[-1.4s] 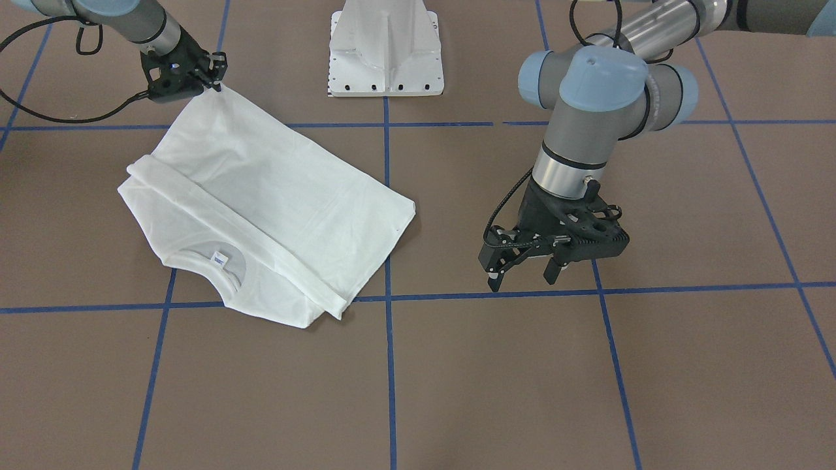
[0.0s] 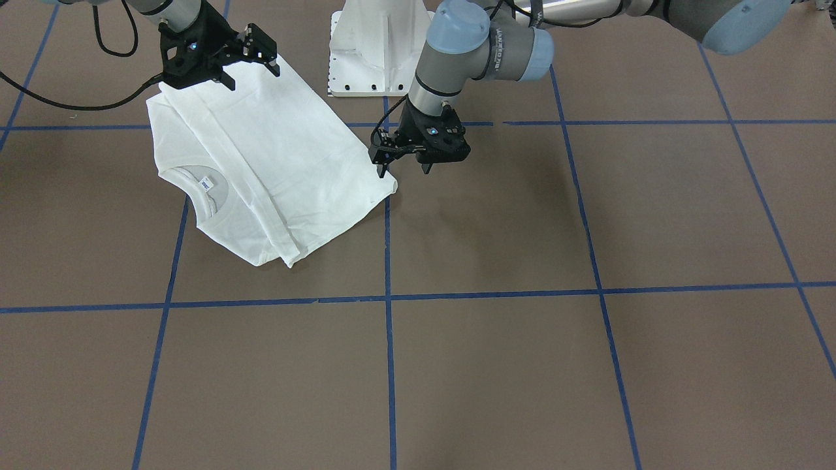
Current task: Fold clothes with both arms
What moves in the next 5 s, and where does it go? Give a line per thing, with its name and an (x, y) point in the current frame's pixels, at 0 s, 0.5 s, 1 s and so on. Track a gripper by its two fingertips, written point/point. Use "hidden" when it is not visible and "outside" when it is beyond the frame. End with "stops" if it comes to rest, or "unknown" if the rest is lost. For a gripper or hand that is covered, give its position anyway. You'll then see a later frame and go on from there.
white T-shirt: (264, 161) (264, 161) (264, 161) (264, 161) (296, 192) (327, 223) (352, 251) (360, 271) (368, 290) (371, 299) (371, 299)
robot's left gripper: (422, 173)/(380, 176) (396, 173)/(357, 178) (393, 183)/(360, 186) (376, 187)/(374, 187) (399, 217)/(398, 217) (450, 268)/(449, 268) (449, 331)/(448, 331) (458, 378)/(457, 378) (464, 390)/(456, 392) (511, 381)/(467, 389) (553, 290)/(502, 294)
robot's right gripper: (277, 75)/(237, 88) (262, 91)/(219, 104) (257, 94)/(214, 107) (251, 98)/(209, 110) (249, 102)/(206, 114) (248, 109)/(204, 120) (248, 117)/(205, 126) (258, 123)/(214, 133) (270, 128)/(227, 139) (287, 140)/(243, 151) (331, 161)/(286, 172)

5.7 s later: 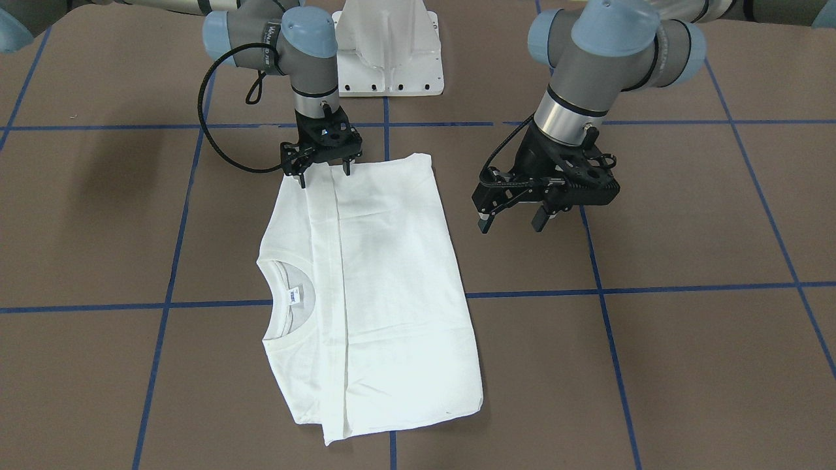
robot's left gripper: (534, 231)/(484, 231) (520, 226)/(472, 227) (514, 223)/(466, 224) (504, 219)/(457, 220) (495, 216)/(447, 216) (478, 204)/(431, 205) (437, 164)/(399, 172) (437, 152)/(403, 165) (436, 157)/(406, 170) (424, 161)/(409, 168) (413, 164)/(413, 164)
robot's right gripper: (346, 175)/(305, 187) (338, 176)/(298, 188) (330, 180)/(290, 192) (301, 192)/(259, 204) (247, 199)/(201, 213) (272, 194)/(225, 211) (287, 175)/(241, 195) (289, 172)/(243, 191) (287, 174)/(240, 192) stops

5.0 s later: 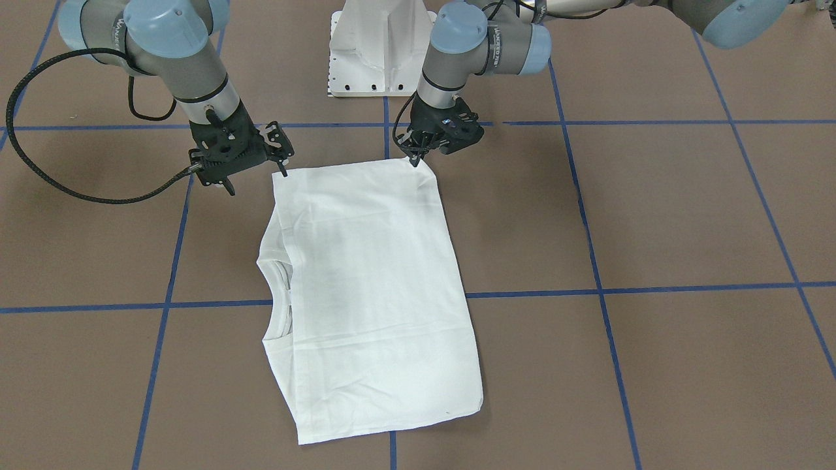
white T-shirt: (371, 299) (371, 299) (371, 299) (371, 299) (371, 299) (371, 299) (370, 298) (370, 297) (371, 284) (374, 252) (377, 219)
robot's left gripper: (413, 164)/(413, 164) (415, 163)/(414, 164) (415, 164)/(414, 164) (414, 163)/(413, 164) (414, 164)/(413, 164) (413, 164)/(412, 164) (413, 164)/(413, 164) (414, 164)/(414, 165) (415, 164)/(414, 164) (435, 136)/(433, 137) (436, 85)/(435, 86)
robot's right gripper: (284, 175)/(237, 192) (317, 162)/(271, 166) (323, 165)/(283, 155) (315, 175)/(278, 159) (318, 181)/(281, 165) (324, 187)/(288, 170) (323, 187)/(289, 172) (317, 182)/(308, 178) (328, 173)/(323, 171) (340, 138)/(336, 137) (348, 93)/(344, 92)

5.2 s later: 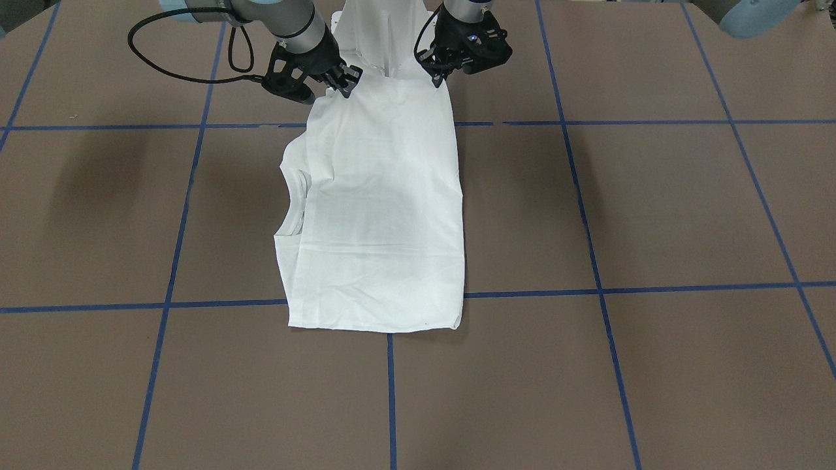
white T-shirt: (378, 208) (380, 210) (381, 214) (380, 227) (378, 241) (378, 247) stops
robot's left gripper: (435, 69)/(434, 70) (435, 76)/(434, 76) (449, 130)/(448, 130) (448, 160)/(447, 161) (445, 180)/(444, 180) (441, 204)/(440, 205) (442, 234)/(441, 234) (447, 243)/(446, 243) (452, 245)/(448, 247) (493, 256)/(464, 272) (540, 240)/(500, 255)
robot's right gripper: (347, 84)/(343, 82) (345, 100)/(340, 99) (343, 141)/(338, 140) (345, 183)/(340, 182) (340, 201)/(335, 200) (348, 225)/(343, 224) (349, 254)/(344, 252) (343, 261)/(338, 259) (349, 261)/(335, 255) (358, 265)/(315, 248) (385, 232)/(340, 223)

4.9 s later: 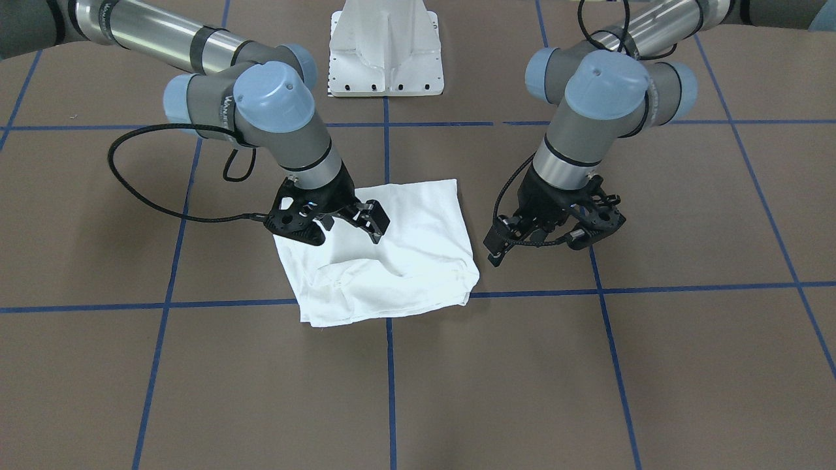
robot's left gripper: (533, 246)/(494, 263) (550, 233)/(508, 246) (552, 233)/(510, 246) (552, 233)/(511, 246) (596, 247)/(550, 255) (801, 258)/(740, 255) outside outside outside outside outside
robot's right gripper: (379, 238)/(335, 227) (395, 232)/(349, 231) (405, 268)/(358, 270) (384, 319)/(334, 323) (318, 346)/(259, 356) (108, 341)/(34, 359) outside outside outside outside outside

